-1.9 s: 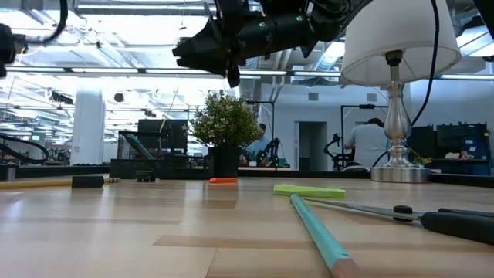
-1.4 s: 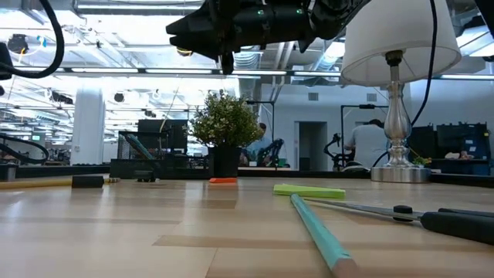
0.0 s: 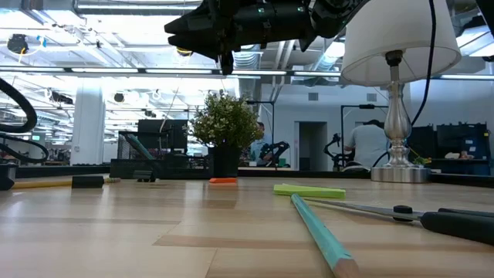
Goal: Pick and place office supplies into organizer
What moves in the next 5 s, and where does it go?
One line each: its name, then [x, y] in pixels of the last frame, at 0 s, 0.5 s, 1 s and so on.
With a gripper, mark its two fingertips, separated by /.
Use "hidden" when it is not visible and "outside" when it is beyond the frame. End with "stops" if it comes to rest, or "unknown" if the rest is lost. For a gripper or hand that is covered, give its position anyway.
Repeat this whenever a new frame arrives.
yellow pencil: [59, 183] [64, 177] [67, 168] [67, 142] [78, 110] [89, 91] [93, 70] [100, 57] [122, 82] [125, 108] [133, 132]
black binder clip: [90, 182] [101, 184] [110, 185] stops
robot's left gripper: outside [0, 184]/[1, 184] [11, 167]/[11, 167] [24, 129]/[24, 129] [43, 102]/[43, 102] [67, 84]/[68, 84] [76, 57]/[76, 56] [84, 47]/[84, 47] [109, 71]/[110, 71] [110, 93]/[110, 93] [125, 121]/[125, 121]
robot's right gripper: [167, 29]/[170, 38] [168, 39]/[171, 48] [151, 81]/[152, 80] [129, 126]/[133, 113] [116, 106]/[121, 92] [151, 98]/[157, 83] [176, 94]/[179, 80] [159, 100]/[164, 86] [164, 99]/[170, 87] [168, 103]/[174, 92] [176, 114]/[182, 104]

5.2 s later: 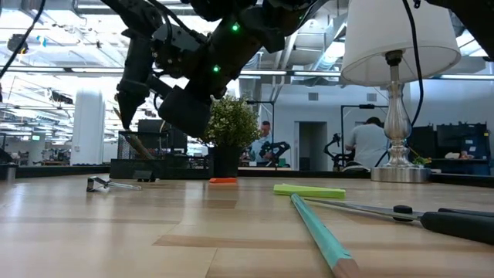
teal pencil: [324, 236] [324, 236] [324, 236] [324, 236] [324, 236] [338, 235] [338, 234] [318, 232] [299, 230] [294, 229] [295, 229]
robot's left gripper: [125, 127]/[125, 127] [127, 110]/[127, 111] [147, 56]/[148, 54] [126, 25]/[127, 21] [135, 78]/[136, 74] [141, 83]/[141, 78] [145, 78]/[146, 73] [150, 72]/[151, 67] [149, 72]/[150, 66] [143, 80]/[144, 75] [145, 88]/[140, 82]
robot's right gripper: [177, 116]/[183, 105] [178, 115]/[184, 105] [210, 93]/[216, 93] [260, 104]/[262, 107] [303, 61]/[275, 69] [302, 159]/[271, 160] [295, 206]/[266, 196] [252, 185]/[232, 174] [260, 197]/[239, 183] [225, 156]/[208, 148] [187, 70]/[178, 77]

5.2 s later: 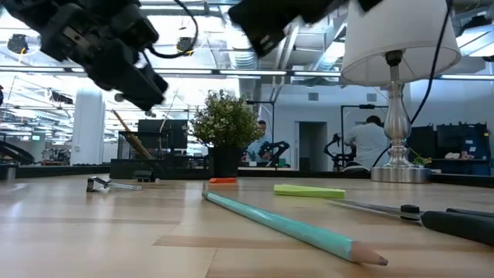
teal pencil: [295, 229] [295, 229] [295, 229] [311, 226] [334, 219] [318, 193] [221, 124] hidden [74, 164] [68, 169] [89, 174]
black-handled scissors: [424, 219] [424, 219] [424, 219] [424, 219] [426, 218] [434, 216] stops
robot's left gripper: [164, 101]/[157, 96] [202, 154]/[191, 151] [216, 179]/[201, 179] [235, 220]/[219, 221] [246, 245]/[239, 245] [235, 214]/[235, 213] [180, 91]/[180, 91] [130, 70]/[129, 70] [131, 74]/[131, 74] [130, 67]/[130, 67] [103, 75]/[103, 75]
robot's right gripper: [246, 0]/[232, 20] outside outside outside outside outside outside outside outside outside outside

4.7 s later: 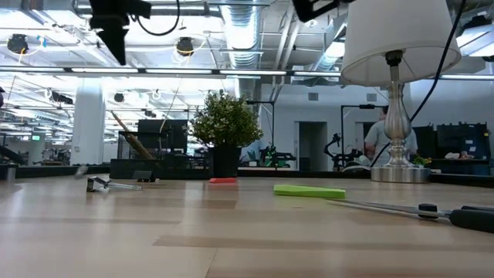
yellow pencil: [134, 138] [134, 138] [134, 138] [134, 138] [134, 138] [138, 139] [145, 139] stops
teal pencil: [81, 171] [94, 176] [99, 178] [99, 178] [99, 178] [100, 178] [90, 177] [101, 179] [112, 180] stops
black mesh organizer: [148, 158] [148, 158] [148, 158] [148, 158] [148, 158] [151, 158] [158, 158] stops
robot's left gripper: [123, 65]/[123, 65] [102, 101]/[101, 101] [79, 149]/[83, 152] [96, 160]/[103, 162] [96, 174]/[103, 176] [80, 180]/[83, 182] [58, 181]/[58, 181] [44, 180]/[44, 180] [51, 182]/[51, 182] [85, 165]/[85, 165] outside
robot's right gripper: outside outside outside outside outside outside outside outside [209, 86]/[202, 88] [190, 89]/[196, 94] [193, 96]/[198, 100]

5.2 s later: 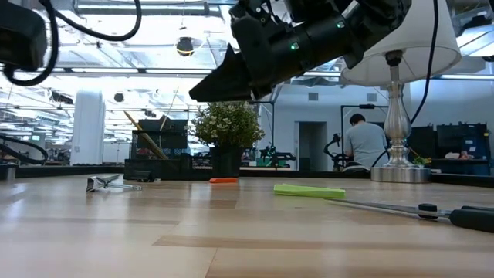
purple pen: hidden hidden hidden hidden hidden hidden hidden hidden hidden [8, 196] [59, 189]
robot's left gripper: outside outside outside outside outside outside outside outside outside outside [123, 197]/[123, 198]
robot's right gripper: [193, 96]/[197, 98] [194, 98]/[198, 100] [194, 97]/[198, 99] [193, 97]/[198, 100] [192, 95]/[197, 101] [192, 65]/[187, 73] [186, 23]/[179, 32] [192, 50]/[185, 57] [193, 53]/[186, 61] [194, 54]/[187, 62] [202, 14]/[192, 24]

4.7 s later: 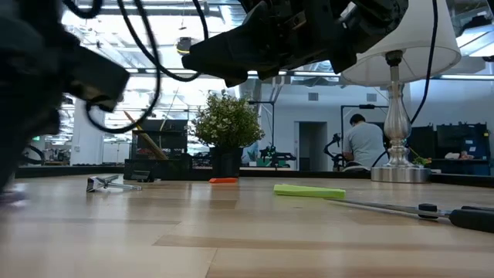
purple pen: [8, 196] [93, 185] [99, 185] [99, 182] [106, 166] [140, 94] [149, 63] [174, 94] [168, 119] [163, 143] [164, 144]
robot's left gripper: [19, 221]/[17, 223] [153, 184]/[153, 185] [163, 182]/[163, 183] [177, 167]/[178, 167] [167, 164]/[168, 164] [181, 82]/[182, 82] [170, 43]/[171, 43] [192, 76]/[193, 76] [189, 96]/[190, 96] [177, 115]/[180, 116] [184, 104]/[188, 102]
robot's right gripper: [194, 53]/[186, 61] outside outside/[239, 3] [211, 80]/[208, 90] [247, 92]/[252, 95] [260, 24]/[263, 31] [257, 11]/[260, 18] [254, 10]/[257, 16] [255, 12]/[258, 19] stops

